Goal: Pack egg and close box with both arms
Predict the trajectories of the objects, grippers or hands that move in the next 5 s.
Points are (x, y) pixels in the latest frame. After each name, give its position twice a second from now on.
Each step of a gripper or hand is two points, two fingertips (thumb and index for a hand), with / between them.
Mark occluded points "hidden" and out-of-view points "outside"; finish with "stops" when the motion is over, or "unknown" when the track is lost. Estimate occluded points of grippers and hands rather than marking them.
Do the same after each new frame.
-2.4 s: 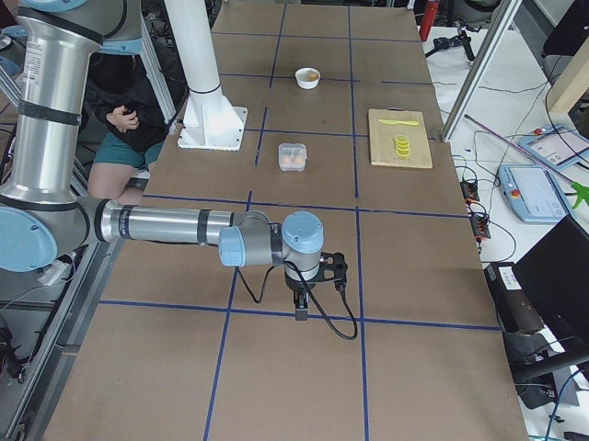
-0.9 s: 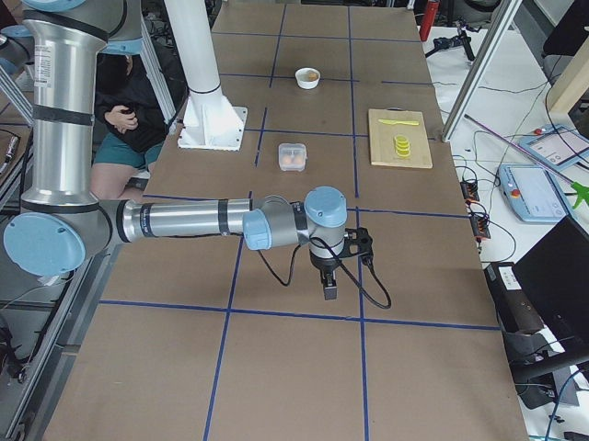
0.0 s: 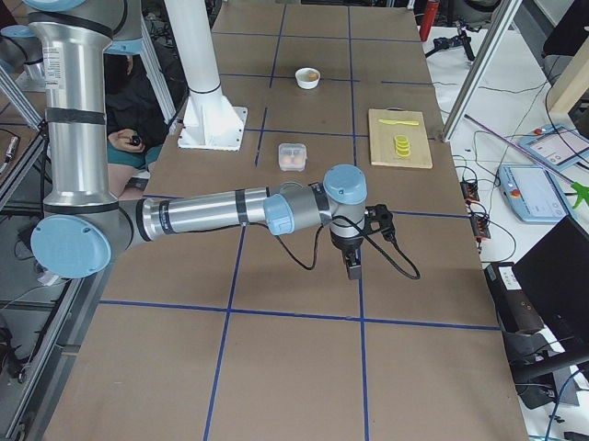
seated person's hand: (134, 133)/(143, 146) (135, 133)/(143, 146) (135, 133)/(143, 146) (134, 133)/(143, 145) (134, 132)/(142, 144) (131, 127)/(141, 135) (129, 122)/(140, 127) stops
robot's left gripper: outside (352, 4)/(341, 11) (341, 31)/(332, 37) (325, 53)/(318, 57) (316, 65)/(308, 69) (311, 73)/(303, 77) (311, 74)/(303, 78) (312, 75)/(304, 80) (314, 79)/(306, 83) stops

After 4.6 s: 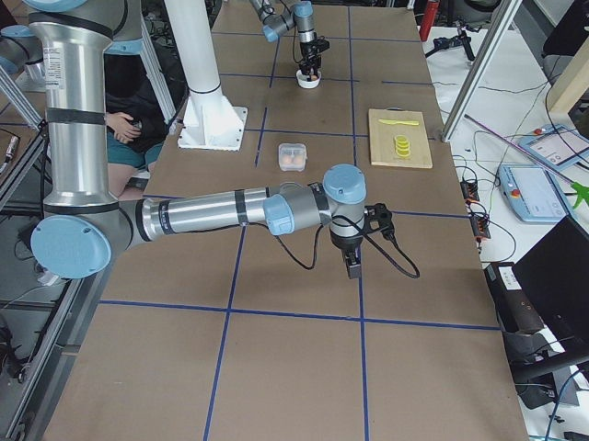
brown egg: (312, 76) (316, 70) (320, 64) (318, 72) (313, 90) (307, 108) (302, 124) (298, 140) (295, 152) stops
robot's left gripper: (315, 80)/(308, 84) (315, 77)/(309, 80) (322, 64)/(315, 67) (331, 67)/(323, 69) (331, 79)/(322, 81) (311, 111)/(302, 113) (300, 133)/(291, 136) (297, 143)/(287, 146) (298, 141)/(284, 146) (300, 134)/(281, 140) (312, 113)/(293, 120)

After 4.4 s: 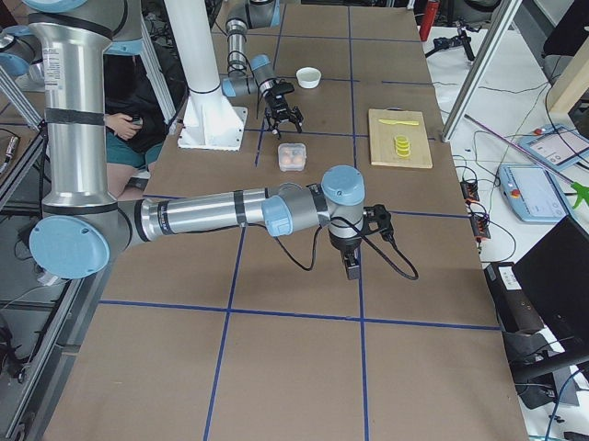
robot's left gripper: (300, 135)/(281, 141) (310, 117)/(291, 123) (334, 79)/(319, 88) (354, 38)/(345, 49) (354, 14)/(349, 26) outside outside outside stops
robot's right gripper: (343, 247)/(352, 275) (342, 248)/(351, 276) (335, 255)/(343, 284) (323, 268)/(328, 298) (311, 279)/(311, 310) (308, 277)/(310, 308) (315, 259)/(319, 289) (319, 239)/(324, 265) (316, 222)/(316, 224) (307, 185)/(307, 185) (298, 152)/(298, 152)

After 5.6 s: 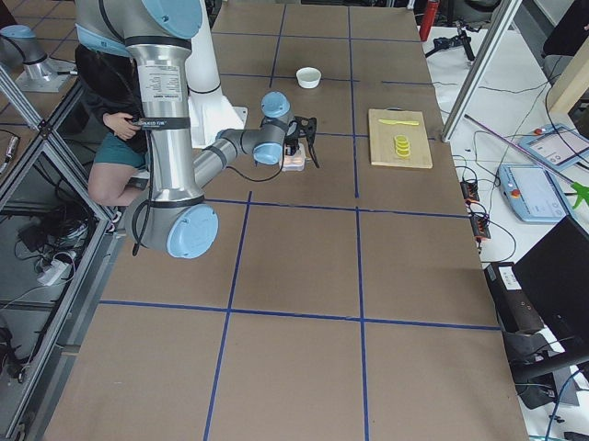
robot's right gripper: (297, 150)/(297, 151) (305, 159)/(304, 170) (311, 202)/(312, 222) (316, 261)/(322, 285) (299, 290)/(303, 322) (291, 294)/(294, 327) stops

